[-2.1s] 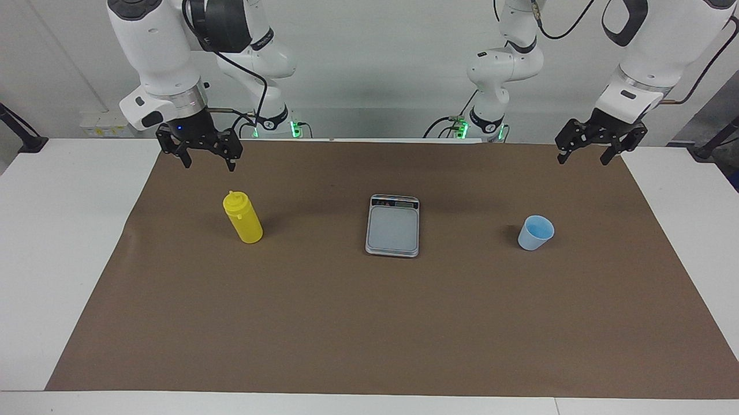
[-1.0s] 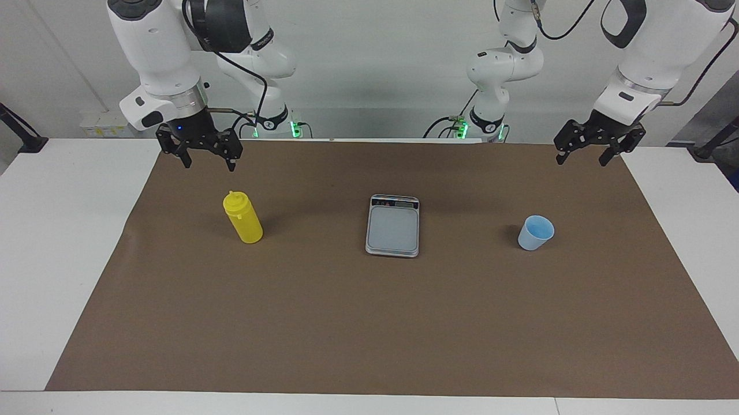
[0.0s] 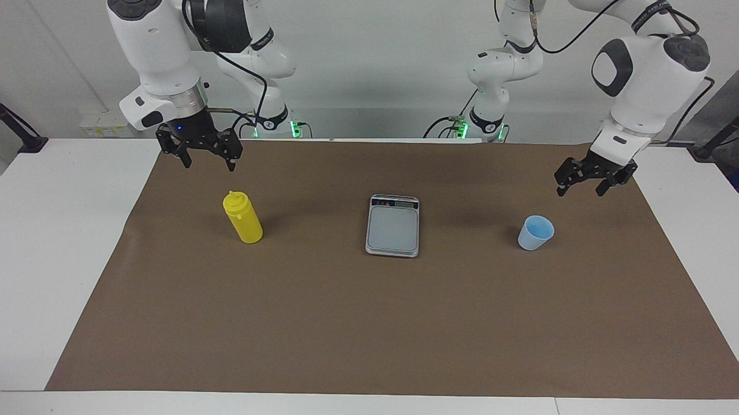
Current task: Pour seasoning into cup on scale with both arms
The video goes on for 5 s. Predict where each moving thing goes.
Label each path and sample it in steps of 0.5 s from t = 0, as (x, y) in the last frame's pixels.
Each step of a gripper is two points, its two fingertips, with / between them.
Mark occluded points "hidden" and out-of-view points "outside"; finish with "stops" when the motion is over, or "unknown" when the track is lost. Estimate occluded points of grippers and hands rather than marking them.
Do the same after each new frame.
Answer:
light blue cup: (536, 233) (536, 233) (536, 233) (536, 233) (537, 234) (516, 228) (447, 217) (398, 211) stops
robot's left gripper: (563, 193)/(600, 192) (552, 223)/(584, 221) (538, 230)/(567, 226) (541, 235)/(552, 233) (553, 236)/(554, 236) (531, 232)/(533, 232) (438, 218)/(440, 218) (409, 218)/(410, 218) (402, 218)/(403, 218) (399, 218)/(410, 220) (419, 210)/(454, 211)

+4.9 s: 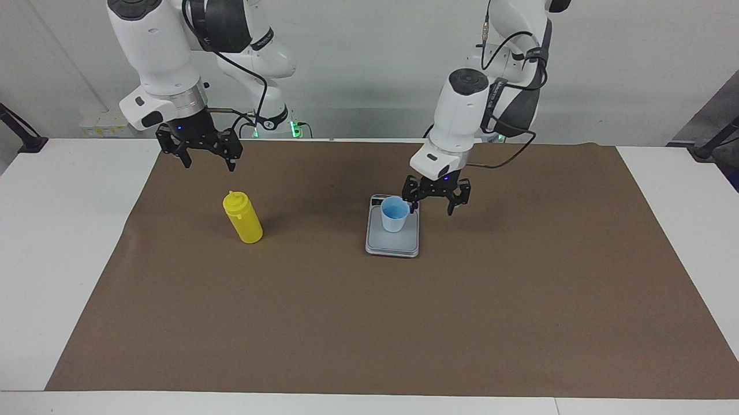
yellow squeeze bottle: (242, 217) (242, 217) (242, 217) (242, 217) (242, 217) (242, 217) (246, 215) (255, 212) (249, 210) (259, 213) (301, 224)
robot's left gripper: (413, 212)/(447, 214) (471, 199)/(510, 199) (533, 184)/(575, 187) (550, 169)/(592, 171) (555, 168)/(595, 168) (559, 166)/(601, 167) stops
robot's right gripper: (190, 165)/(231, 168) (188, 164)/(228, 167) (183, 162)/(220, 170) (182, 178)/(202, 194) (200, 206)/(208, 229) (212, 223)/(215, 249) (232, 219)/(235, 247) (245, 208)/(250, 233) (247, 200)/(252, 224) (260, 207)/(264, 224) (298, 218)/(298, 237)

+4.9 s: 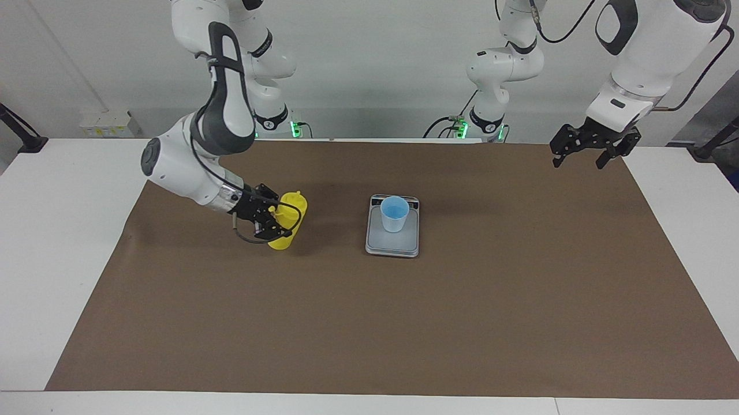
yellow squeeze bottle: (288, 221) (330, 230) (343, 232) (359, 230) (375, 228) (390, 229) (391, 228) (394, 226) (395, 218) (377, 214) (359, 209)
robot's right gripper: (287, 215)/(288, 234) (329, 226)/(332, 243) (334, 230)/(348, 242) (347, 233)/(367, 241) (364, 229)/(388, 233) (380, 232)/(404, 233) (381, 230)/(406, 232) (382, 231)/(407, 231) (389, 218)/(410, 220) (381, 215)/(393, 221) (358, 208)/(356, 222)

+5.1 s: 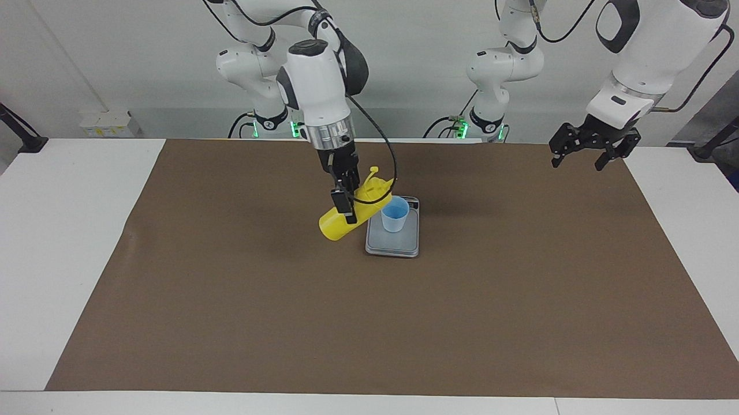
yellow squeeze bottle: (356, 209) (327, 212) (290, 211) (255, 205) (236, 203) (224, 203) stops
robot's right gripper: (356, 208)/(352, 223) (333, 208)/(327, 228) (295, 205)/(291, 225) (260, 199)/(256, 216) (243, 198)/(239, 215) (219, 193)/(215, 217) (180, 183)/(181, 206) (191, 179)/(210, 196) (216, 171)/(247, 181) (195, 154)/(234, 160) (191, 151)/(231, 155)

